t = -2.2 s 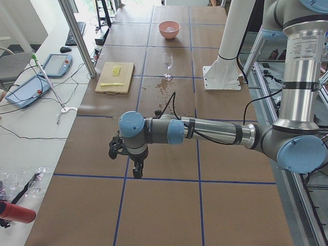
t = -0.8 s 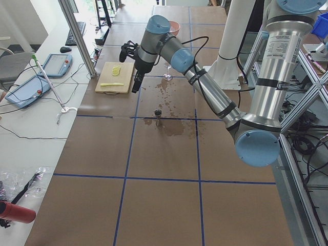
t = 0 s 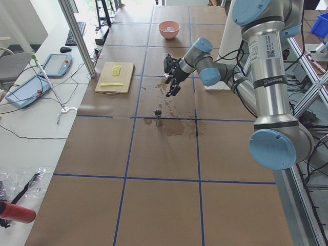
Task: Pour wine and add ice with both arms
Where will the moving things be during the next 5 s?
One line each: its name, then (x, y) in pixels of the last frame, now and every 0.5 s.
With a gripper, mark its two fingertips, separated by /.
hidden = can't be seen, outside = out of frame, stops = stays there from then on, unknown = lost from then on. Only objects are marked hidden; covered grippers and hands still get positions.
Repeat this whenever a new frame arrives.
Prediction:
robot's left gripper: (167, 96)/(166, 84) (173, 103)/(171, 92) (170, 114)/(167, 104) (166, 119)/(164, 108) (165, 121)/(163, 110) (164, 123)/(162, 112) (161, 125)/(159, 114) (158, 125)/(156, 114) (154, 124)/(152, 117) stops

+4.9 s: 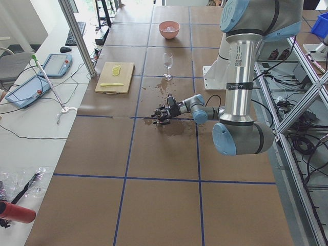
steel jigger: (158, 117) (155, 106) (151, 94) (148, 83) (148, 72) (149, 63) (153, 59) (157, 54) (161, 53) (165, 51) (167, 51)
robot's left gripper: (153, 123)/(151, 117) (151, 118)/(150, 116) (147, 104)/(146, 102) (143, 87)/(142, 85) (142, 74)/(142, 72) (143, 66)/(143, 64) (148, 60)/(149, 58) (154, 57)/(155, 55) (160, 54)/(161, 53) stops
robot's right gripper: (155, 4)/(155, 1) (155, 4)/(155, 2) (154, 5)/(155, 2) (155, 11)/(156, 8) (156, 17)/(158, 13) (159, 20)/(161, 17) (162, 21)/(164, 17) (162, 22)/(165, 19) (163, 24)/(165, 21) stops

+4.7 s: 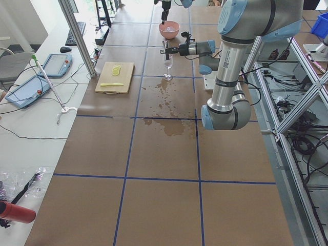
steel jigger: (167, 51) (167, 51) (167, 51) (168, 52) (168, 52) (168, 53) (168, 54) (169, 54) (169, 56) (169, 58) (170, 60)
robot's left gripper: (161, 52)/(161, 53) (161, 53)/(162, 54) (162, 53)/(162, 55) (162, 53)/(162, 55) (162, 53)/(162, 55) (162, 54)/(162, 56) (162, 53)/(163, 56) (163, 55)/(163, 57) (163, 58)/(164, 58) (163, 60)/(164, 59) (163, 63)/(163, 61)

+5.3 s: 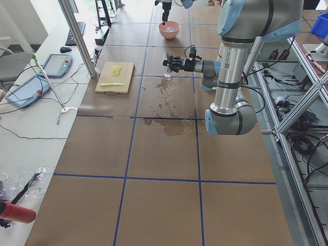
steel jigger: (170, 62) (170, 68) (170, 73) (170, 76) (171, 78) (171, 79) (171, 80) (171, 85) (171, 90) (171, 96) (170, 101)
robot's left gripper: (163, 64)/(164, 63) (164, 71)/(165, 69) (164, 75)/(164, 73) (164, 79)/(164, 77) (164, 80)/(164, 78) (164, 80)/(164, 79) (164, 83)/(164, 81) (164, 89)/(165, 88) (166, 91)/(167, 89) (167, 97)/(168, 95) (166, 102)/(167, 100)
robot's right gripper: (164, 26)/(166, 22) (165, 26)/(167, 22) (166, 27)/(168, 23) (167, 29)/(169, 25) (168, 31)/(170, 27) (168, 30)/(169, 29) (168, 29)/(169, 27) stops

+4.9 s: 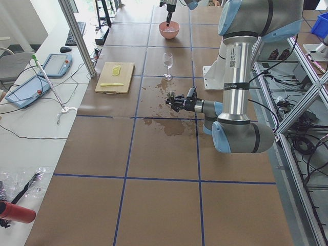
steel jigger: (170, 101) (168, 103) (167, 105) (166, 106) (164, 108) (163, 109) (162, 109) (161, 110) (161, 111) stops
robot's left gripper: (166, 102)/(167, 100) (163, 105)/(164, 103) (160, 108)/(161, 107) (160, 109)/(161, 107) (160, 110)/(161, 108) (158, 111)/(159, 109) (156, 113)/(157, 111) (156, 116)/(156, 114) stops

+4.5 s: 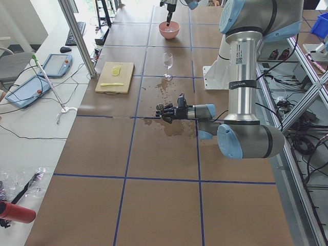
steel jigger: (160, 112) (161, 113) (161, 115) (162, 116) (162, 117) (163, 117) (164, 119) stops
robot's left gripper: (156, 115)/(156, 113) (156, 118)/(156, 115) (156, 118)/(157, 116) (158, 119)/(158, 116) (158, 119)/(158, 117) (158, 120)/(159, 118) (159, 121)/(159, 118) (159, 121)/(160, 118) (159, 122)/(160, 117) (161, 125)/(163, 114) (162, 126)/(165, 116)

